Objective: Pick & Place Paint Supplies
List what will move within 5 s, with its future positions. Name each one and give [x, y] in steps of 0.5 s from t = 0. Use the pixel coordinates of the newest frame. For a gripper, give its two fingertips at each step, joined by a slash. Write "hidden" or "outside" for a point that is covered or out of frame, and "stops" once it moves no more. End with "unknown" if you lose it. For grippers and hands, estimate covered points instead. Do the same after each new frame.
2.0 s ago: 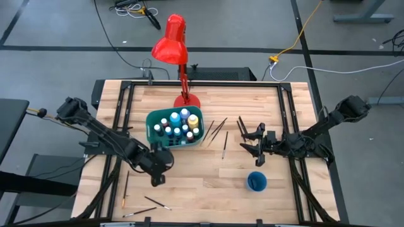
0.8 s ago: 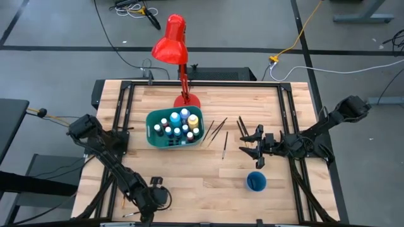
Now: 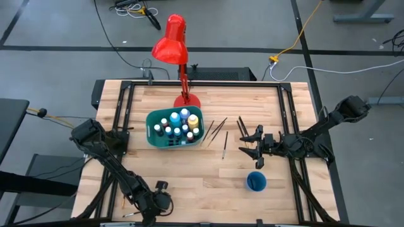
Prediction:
thin black paintbrush: hidden hidden hidden hidden [186, 165] [190, 167] [191, 167] [191, 167] [191, 166] [194, 164] [209, 157]
robot's left gripper: [168, 205]/[166, 212] [167, 205]/[165, 211] [168, 207]/[165, 212] [169, 202]/[169, 203] [180, 189]/[180, 189] [189, 177]/[189, 178] [182, 167]/[182, 168] [182, 163]/[182, 164] stops
robot's right gripper: [238, 148]/[239, 139] [238, 148]/[239, 139] [238, 148]/[239, 139] [239, 148]/[239, 139] [239, 139]/[241, 131] [219, 154]/[219, 145] [193, 163]/[195, 155] [186, 171]/[187, 163] [188, 167]/[190, 161] [187, 165]/[188, 164] [188, 162]/[188, 161]

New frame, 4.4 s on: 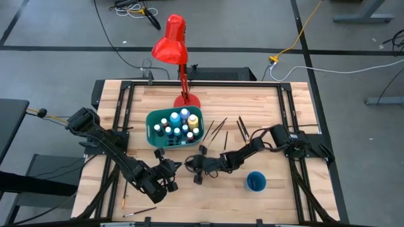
thin black paintbrush: [191, 166] [206, 158] [221, 151] [240, 154] [254, 165] [258, 173] [258, 175] [256, 172] [254, 169] [253, 167] [251, 167]
robot's left gripper: [182, 163]/[182, 163] [182, 162]/[182, 163] [182, 162]/[183, 163] [184, 159]/[184, 160] [198, 152]/[198, 153] [220, 155]/[220, 156] [242, 157]/[240, 170] [248, 163]/[246, 174] [248, 165]/[245, 175] [247, 168]/[246, 171] [247, 167]/[247, 168]
robot's right gripper: [188, 164]/[189, 163] [187, 163]/[187, 162] [204, 150]/[205, 149] [242, 154]/[242, 153] [249, 169]/[248, 168] [254, 178]/[254, 177] [252, 175]/[252, 174] [252, 175]/[252, 173] [248, 168]/[248, 167] [247, 167]/[247, 166] [247, 167]/[246, 164]

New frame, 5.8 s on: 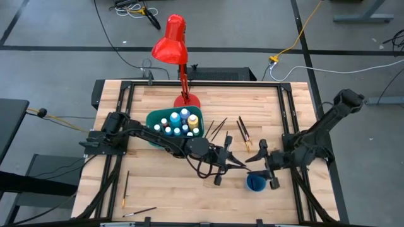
thin black paintbrush: [247, 168] [247, 167] [247, 168] [247, 168] [248, 170] [251, 173] [254, 176] [254, 178] [255, 181] stops
robot's left gripper: [246, 166]/[246, 167] [246, 165]/[246, 166] [246, 165]/[246, 166] [246, 164]/[246, 166] [247, 159]/[245, 167] [237, 152]/[237, 161] [228, 133]/[230, 141] [230, 130]/[233, 138] [229, 135]/[232, 143] [205, 173]/[205, 181] [173, 198]/[175, 205]
robot's right gripper: [247, 173]/[244, 162] [237, 171]/[236, 162] [238, 169]/[238, 169] [238, 171]/[238, 170] [239, 171]/[238, 170] [247, 171]/[247, 170] [252, 176]/[251, 175] [252, 174]/[252, 173] [253, 176]/[252, 172] [256, 175]/[253, 166] [252, 165]/[251, 155]

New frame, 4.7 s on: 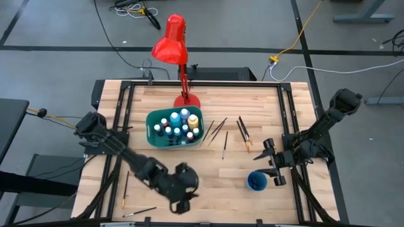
black paintbrush with silver ferrule: [140, 212] [140, 212] hidden hidden hidden hidden [143, 209] hidden [166, 190] [186, 174] [192, 171]
robot's left gripper: [198, 188]/[198, 196] [158, 209]/[161, 215] [132, 223]/outside [135, 216]/[136, 219] [135, 208]/[136, 211] [135, 203]/[137, 209] [135, 204]/[136, 209] [145, 203]/[145, 203] [165, 189]/[165, 190] [183, 174]/[183, 175] [188, 173]/[188, 174]
robot's right gripper: [256, 171]/[253, 160] [252, 166]/[250, 155] [249, 166]/[247, 156] [251, 169]/[248, 159] [251, 169]/[248, 159] [250, 170]/[248, 159] [250, 170]/[247, 159] [250, 170]/[247, 159] [247, 166]/[245, 155] [226, 159]/[225, 149] [206, 164]/[205, 155]

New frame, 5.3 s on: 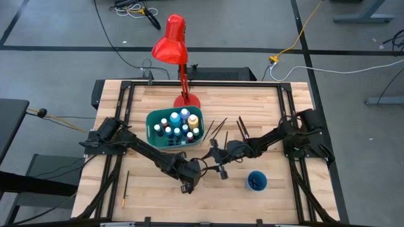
black paintbrush with silver ferrule: [194, 172] [194, 172] [194, 172] [195, 172] [198, 169] [210, 147] [223, 147] [237, 147] [244, 146] [242, 144] [240, 141]
robot's left gripper: [190, 173]/[190, 174] [191, 172]/[191, 173] [191, 171]/[192, 173] [192, 173]/[193, 174] [198, 172]/[199, 175] [213, 143]/[215, 147] [201, 130]/[203, 133] [224, 153]/[224, 157] [230, 139]/[231, 145] [234, 137]/[234, 148] [234, 139]/[234, 146]
robot's right gripper: [203, 168]/[200, 160] [203, 173]/[200, 165] [201, 175]/[199, 168] [201, 172]/[200, 171] [202, 171]/[201, 170] [214, 146]/[214, 145] [239, 141]/[239, 140] [249, 144]/[249, 143] [248, 147]/[247, 146] [243, 144]/[242, 143] [244, 142]/[244, 141]

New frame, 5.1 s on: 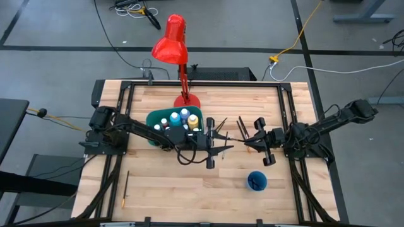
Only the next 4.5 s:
black paintbrush with silver ferrule: [239, 141] [239, 141] [237, 141] [236, 145] [234, 144] [235, 145] [243, 154] [250, 163] [257, 170] [258, 171]
robot's right gripper: [244, 143]/[243, 142] [241, 142]/[241, 141] [239, 142]/[239, 141] [239, 146]/[237, 139] [228, 145]/[228, 138] [227, 144]/[227, 142] [228, 144]/[228, 143] [242, 146]/[242, 145] [252, 171]/[252, 170] [254, 168]/[254, 167]

